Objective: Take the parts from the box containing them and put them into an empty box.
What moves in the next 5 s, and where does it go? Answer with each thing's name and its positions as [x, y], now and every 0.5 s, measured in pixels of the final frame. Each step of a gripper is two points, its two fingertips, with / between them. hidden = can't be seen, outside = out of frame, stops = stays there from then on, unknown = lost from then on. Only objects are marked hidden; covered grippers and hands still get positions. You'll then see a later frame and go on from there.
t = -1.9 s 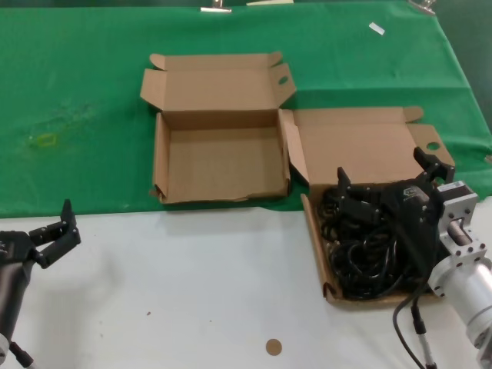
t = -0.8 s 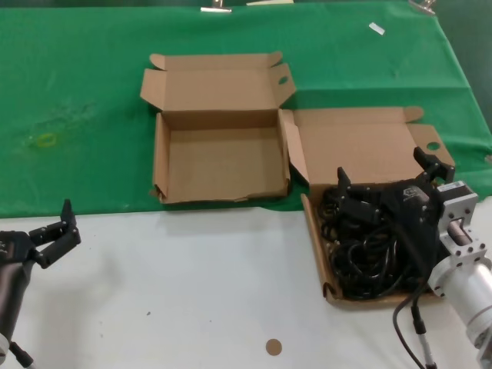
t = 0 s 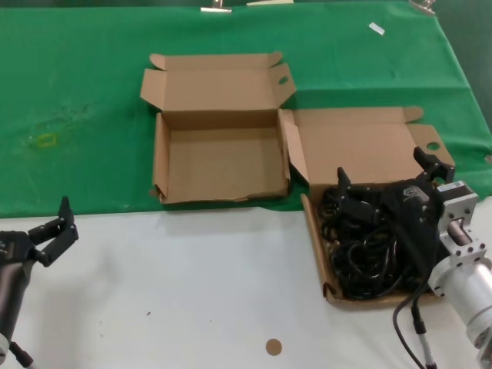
black coiled power cord: [377, 251] [377, 251] [377, 251] [377, 251] [377, 251] [377, 251] [377, 251] [377, 251] [375, 240] [374, 236] [363, 216]
robot's left gripper: outside/[67, 199] outside/[60, 195] [15, 193]/[43, 191] [24, 191]/[35, 191] stops
robot's right gripper: [344, 173]/[417, 153] [348, 172]/[421, 151] [357, 177]/[427, 146] [354, 196]/[411, 142] [362, 229]/[387, 154] [382, 266]/[377, 186] [405, 277]/[388, 203] [398, 266]/[382, 208] [389, 249]/[381, 218] [388, 244]/[384, 230] [375, 219]/[373, 208]

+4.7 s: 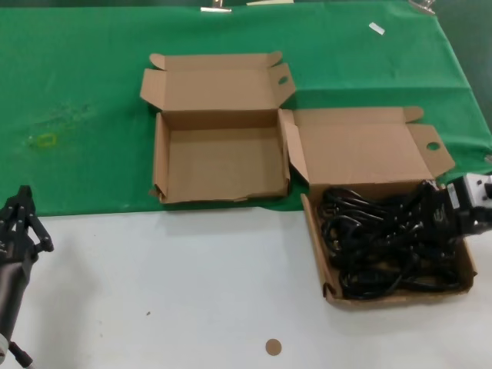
black coiled power cord: [374, 236] [356, 202] [296, 167] [247, 153] [222, 145] [222, 151] [222, 160] stops
robot's left gripper: [27, 191]/[32, 191] [27, 191]/[32, 191] [27, 191]/[32, 191] [27, 191]/[32, 191] [27, 191]/[32, 191] [27, 191]/[32, 191] [27, 191]/[32, 191] [26, 191]/[33, 191] [17, 193]/[41, 191] outside/[57, 194] outside/[66, 198]
robot's right gripper: [384, 239]/[382, 228] [362, 204]/[359, 193] [305, 171]/[303, 160] [252, 152]/[250, 142] [227, 149]/[225, 138] [228, 145]/[225, 132] [230, 146]/[225, 119] [228, 160]/[222, 107] [212, 171]/[222, 104] [216, 171]/[249, 107] [246, 168]/[298, 117]

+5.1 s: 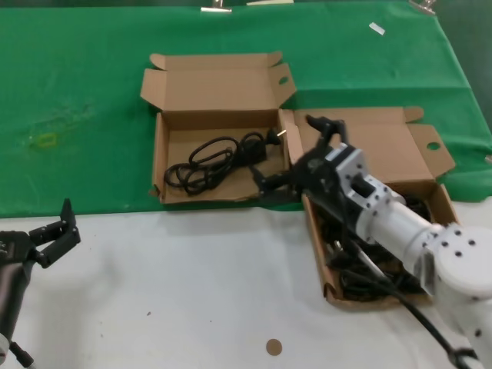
robot's right gripper: [255, 168]/[310, 121] [311, 171]/[379, 142] [343, 175]/[416, 155] stops

